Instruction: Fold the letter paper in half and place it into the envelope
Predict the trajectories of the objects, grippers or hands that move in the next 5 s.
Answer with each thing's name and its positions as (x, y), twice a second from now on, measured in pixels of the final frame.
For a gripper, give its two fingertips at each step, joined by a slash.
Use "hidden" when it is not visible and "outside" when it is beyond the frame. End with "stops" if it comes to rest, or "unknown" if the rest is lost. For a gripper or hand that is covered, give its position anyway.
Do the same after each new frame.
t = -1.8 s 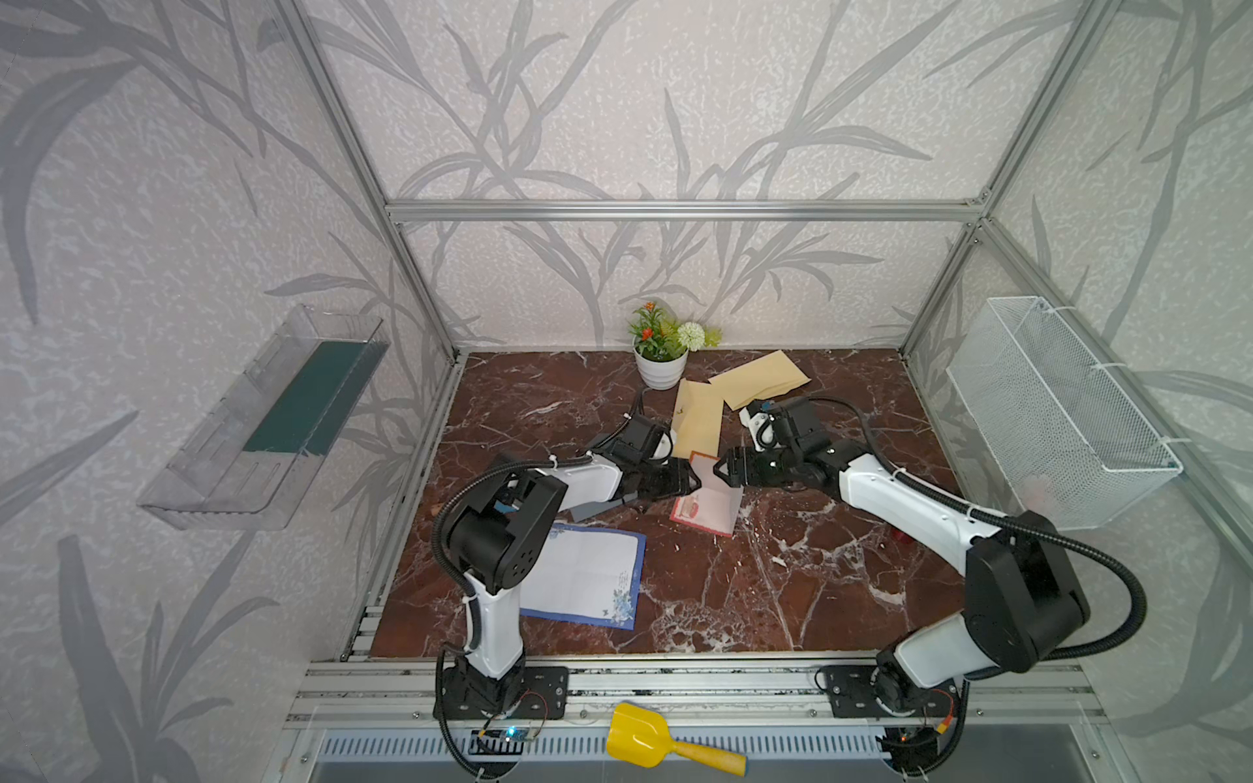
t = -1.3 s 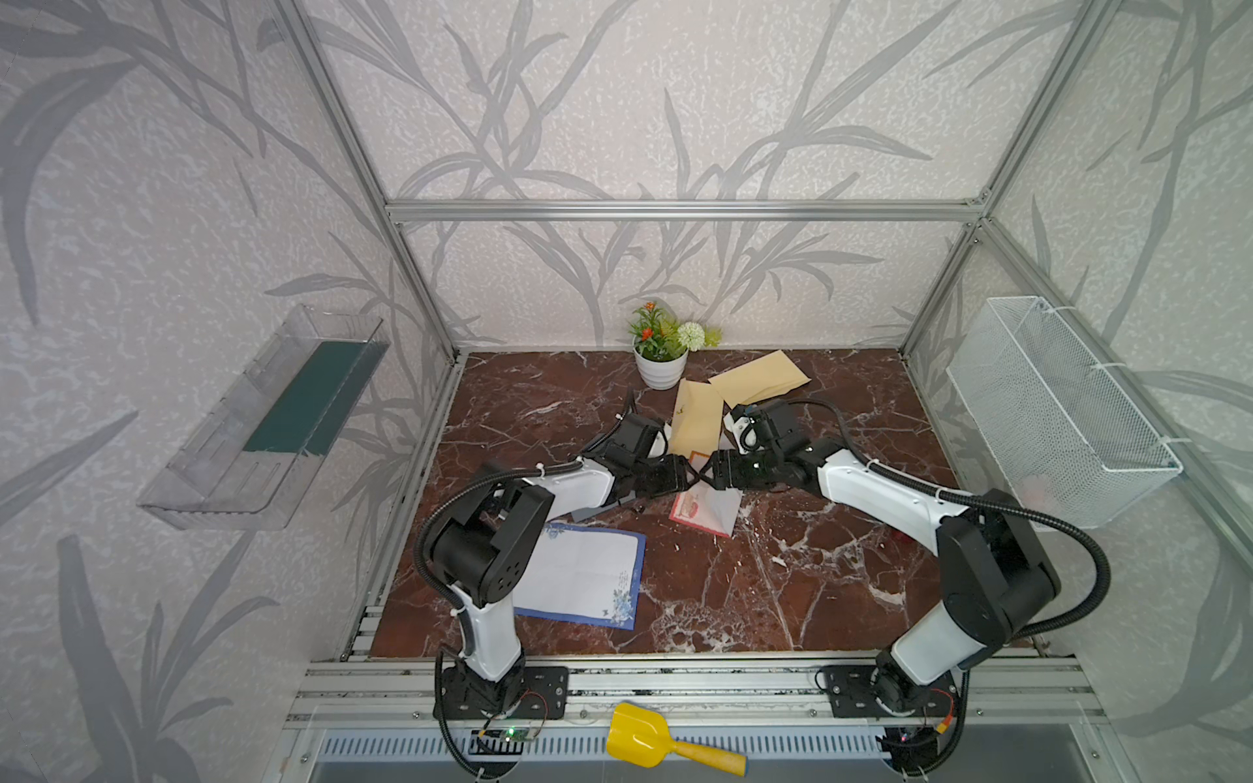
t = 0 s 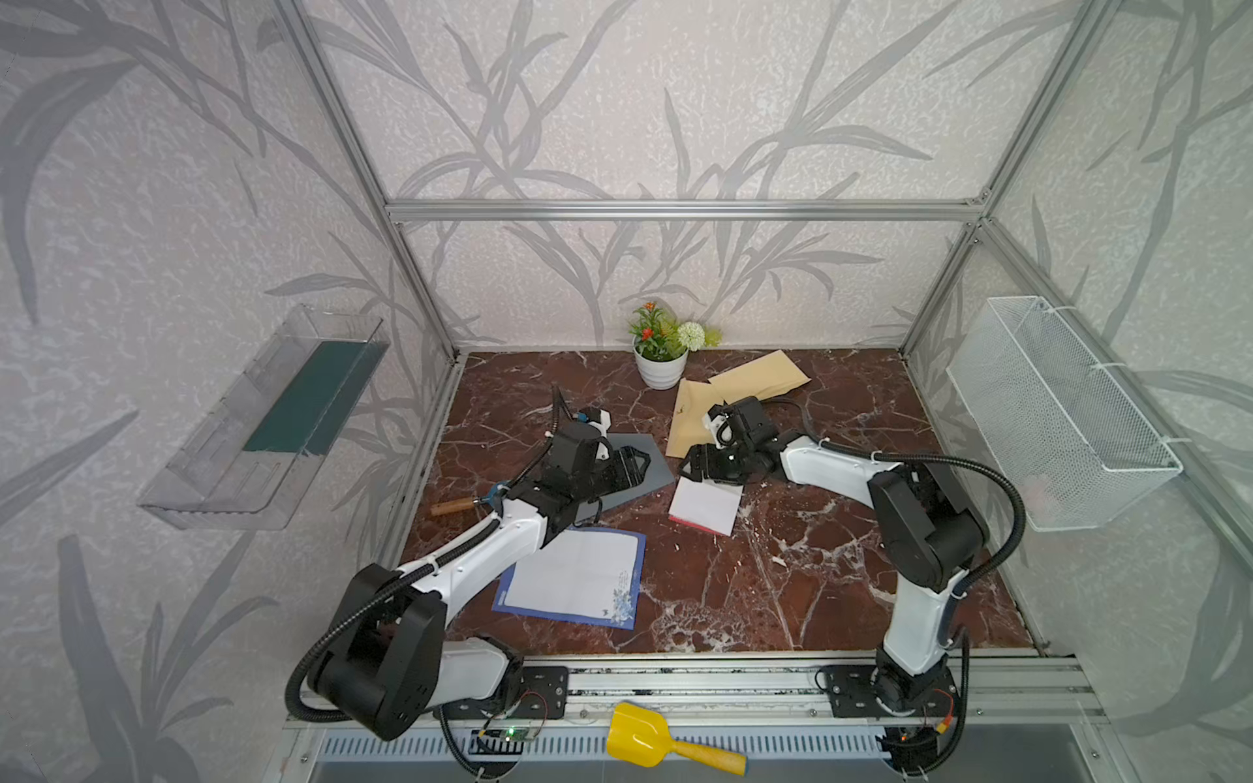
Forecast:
white and pink letter paper: (709, 497) (712, 497) (713, 493) (713, 493) (714, 491) (718, 491) (718, 491) (725, 484) (745, 461) (723, 485) (701, 510)
robot's left gripper: (625, 465)/(648, 458) (643, 472)/(666, 468) (664, 477)/(687, 475) (684, 473)/(706, 471) (694, 487)/(714, 483) (694, 491)/(714, 487) (694, 491)/(714, 487) (694, 489)/(714, 485) (664, 441)/(685, 435) (630, 456)/(651, 447) (612, 462)/(634, 452)
robot's right gripper: (679, 470)/(705, 473) (691, 470)/(713, 476) (712, 459)/(722, 462) (729, 487)/(740, 490) (731, 496)/(741, 499) (749, 484)/(762, 489) (740, 491)/(751, 498) (739, 496)/(740, 496) (774, 448)/(775, 448) (768, 462)/(769, 461) (712, 525)/(718, 514)

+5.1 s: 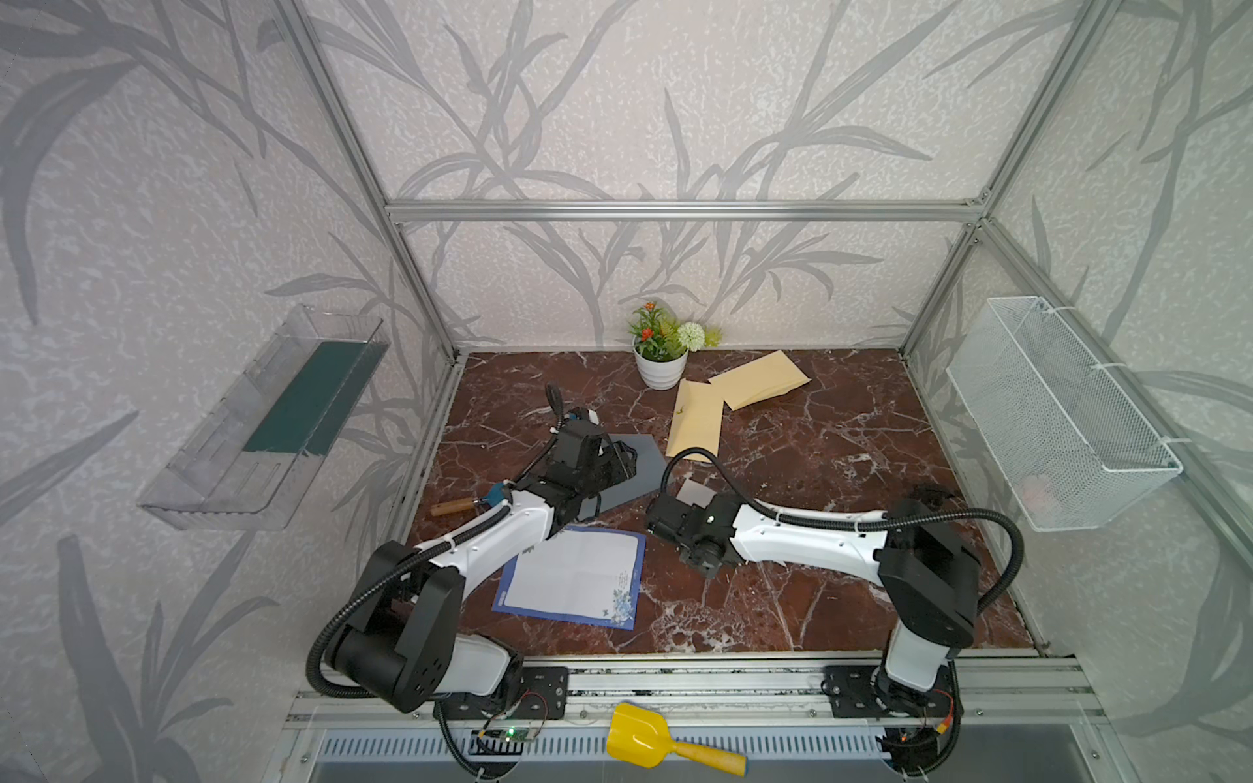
robot's left gripper: (612, 462)/(633, 452) (614, 470)/(636, 460) (634, 491)/(654, 483) (649, 503)/(669, 496) (661, 498)/(681, 492) (664, 491)/(684, 483) (650, 501)/(671, 495) (656, 502)/(676, 495) (665, 494)/(684, 486) (670, 492)/(688, 483) (676, 481)/(690, 472)
robot's right gripper: (705, 546)/(716, 526) (718, 521)/(731, 515) (725, 535)/(733, 534) (717, 523)/(725, 522) (713, 521)/(720, 519) (710, 518)/(717, 517) stops

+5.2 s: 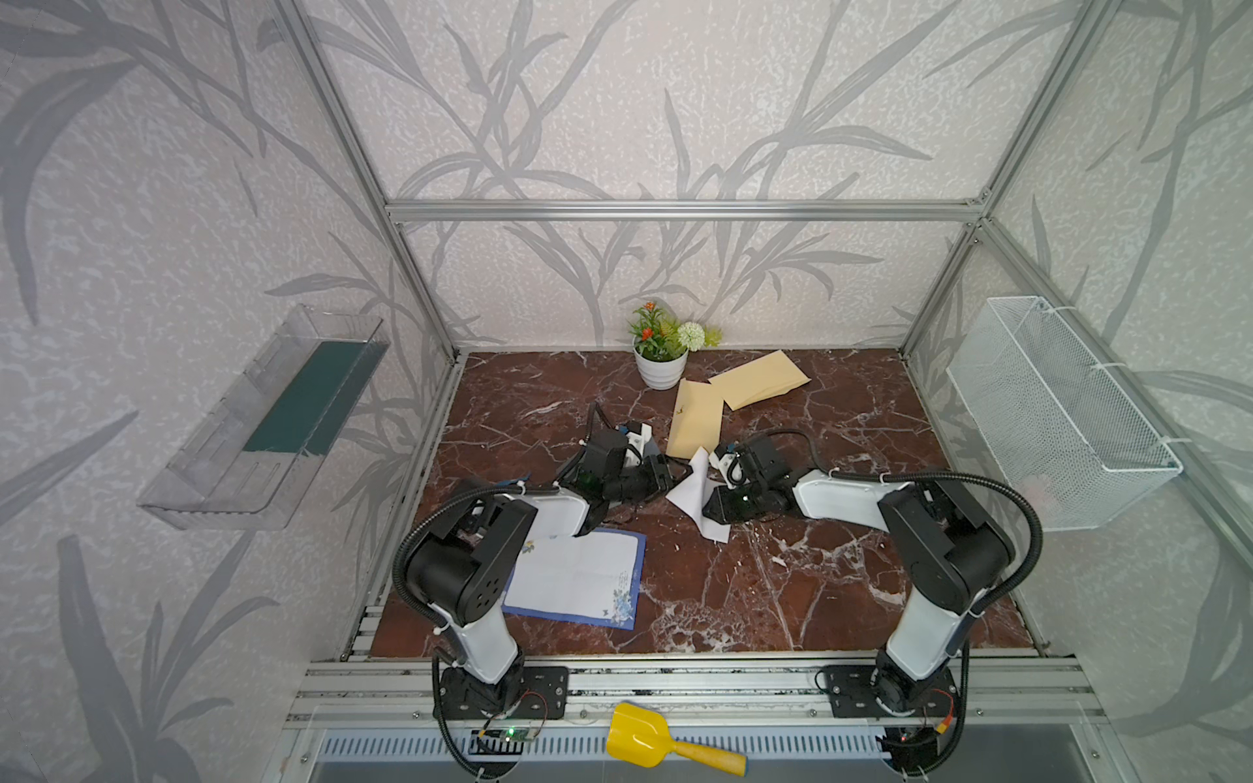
robot's left gripper: (677, 479)/(691, 471) (673, 476)/(687, 467) (674, 485)/(687, 475) (643, 498)/(662, 489) (644, 505)/(663, 497) (651, 500)/(670, 491) (654, 491)/(673, 483) (654, 492)/(672, 484) (652, 499)/(670, 490) (662, 491)/(679, 483) (649, 487)/(669, 479)

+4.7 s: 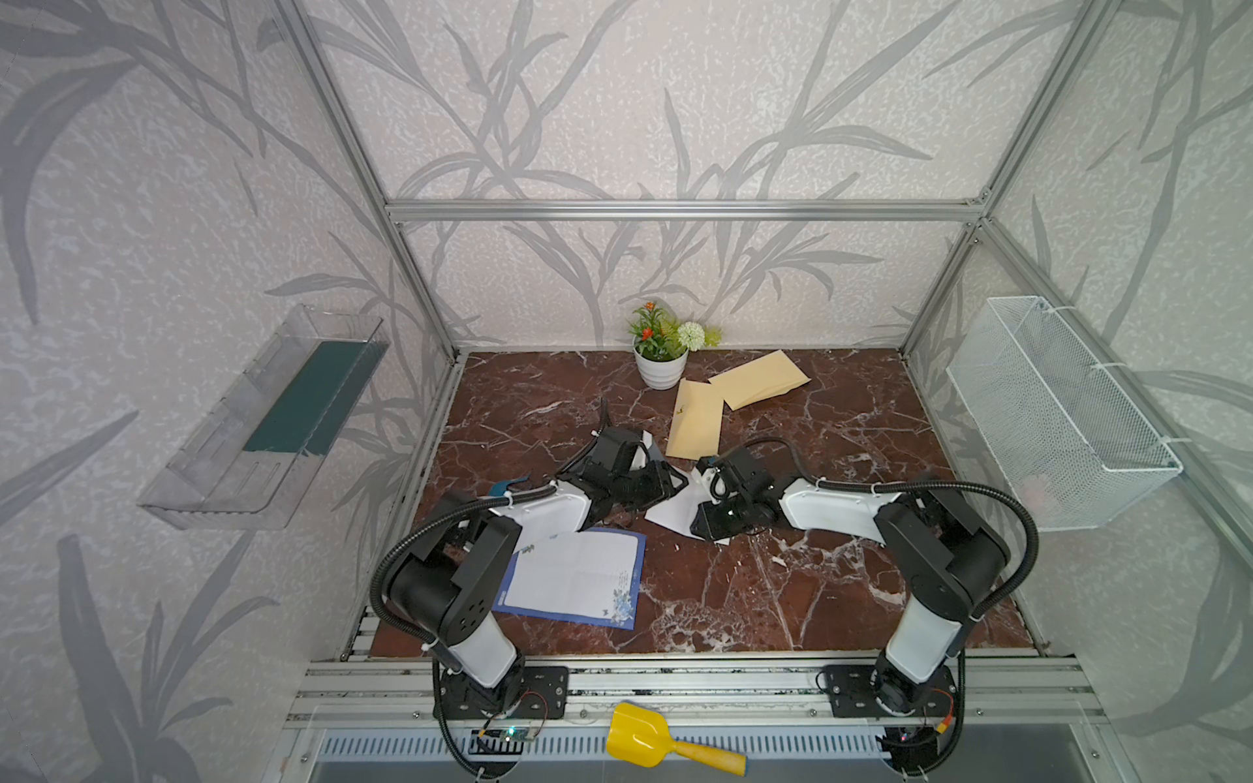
white and pink letter paper: (691, 507) (690, 504) (689, 502) (691, 498) (696, 498) (706, 500) (708, 499) (710, 498) (713, 499) (713, 499) (746, 501)
robot's left gripper: (668, 489)/(685, 481) (634, 484)/(655, 475) (647, 490)/(667, 481) (662, 480)/(679, 469) (663, 483)/(680, 471) (675, 483)/(692, 472) (700, 482)/(716, 472) (699, 492)/(715, 481) (699, 492)/(714, 482) (699, 492)/(714, 482) (706, 465)/(723, 457)
robot's right gripper: (692, 531)/(698, 529) (693, 529)/(699, 528) (692, 528)/(698, 527) (690, 526)/(696, 525) (707, 504)/(714, 503) (724, 512)/(730, 512) (715, 508)/(722, 508) (728, 509)/(734, 510) (743, 493)/(749, 494) (723, 509)/(728, 510) (744, 509)/(749, 510)

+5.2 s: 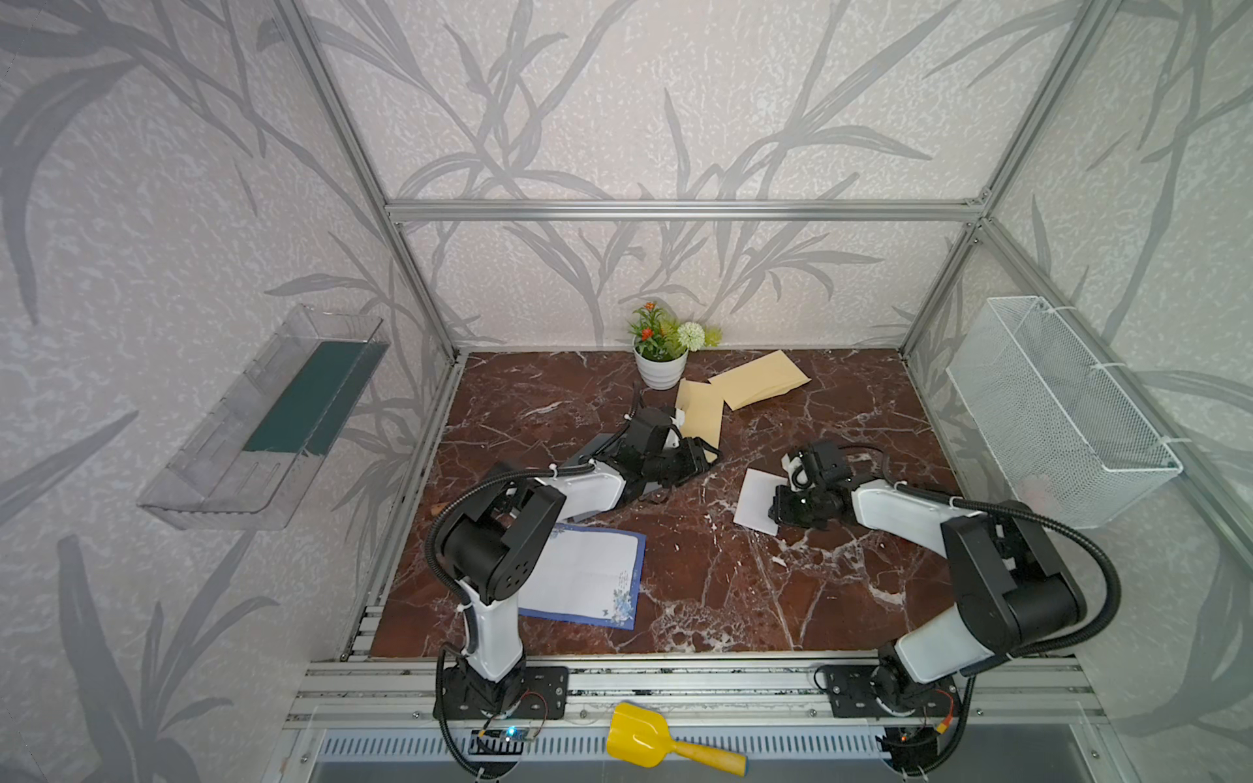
tan paper envelope: (760, 378) (760, 378) (760, 378) (760, 378) (760, 378) (760, 378) (760, 378) (756, 380) (750, 395) (757, 417) (764, 438)
robot's left gripper: (706, 465)/(723, 456) (703, 466)/(721, 459) (726, 393)/(747, 391) (727, 409)/(749, 415) (730, 415)/(751, 421) (719, 435)/(741, 438) (702, 457)/(724, 459) (685, 461)/(709, 463) (672, 461)/(696, 462) (664, 453)/(688, 453) (663, 459)/(686, 458)
robot's right gripper: (768, 514)/(774, 516) (776, 491)/(784, 493) (772, 516)/(780, 518) (771, 520)/(778, 521) (769, 520)/(777, 522) (771, 450)/(778, 452) (748, 388)/(756, 390) (744, 398)/(752, 399) (747, 419)/(755, 419) (756, 452)/(764, 452) (757, 440)/(776, 440)

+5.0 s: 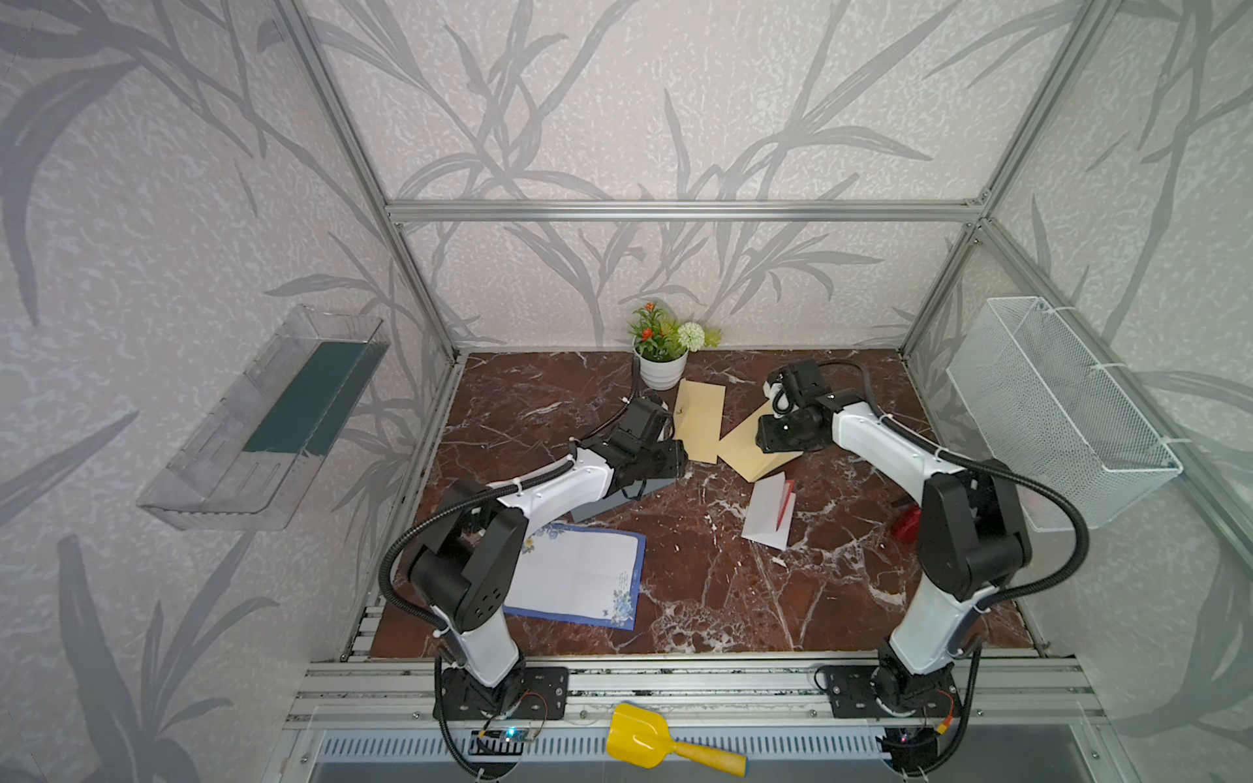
white and pink letter paper: (769, 511) (769, 511) (770, 510) (773, 509) (756, 487) (720, 467) (701, 452) (698, 452) (698, 452) (705, 449) (710, 445)
robot's left gripper: (663, 459)/(686, 458) (660, 459)/(684, 458) (656, 465)/(680, 464) (653, 464)/(676, 462) (658, 453)/(682, 450) (676, 453)/(696, 452) (680, 450)/(699, 449) (684, 447)/(699, 446) (693, 447)/(693, 447) (700, 442)/(700, 442) (705, 439)/(705, 439)
robot's right gripper: (757, 440)/(776, 440) (783, 507)/(819, 514) (765, 511)/(793, 521) (770, 517)/(771, 517) (764, 503)/(765, 503) (723, 477)/(723, 477) (703, 462)/(704, 462) (696, 464)/(698, 464) (704, 463)/(713, 466) (714, 462)/(726, 464) (708, 452)/(713, 454)

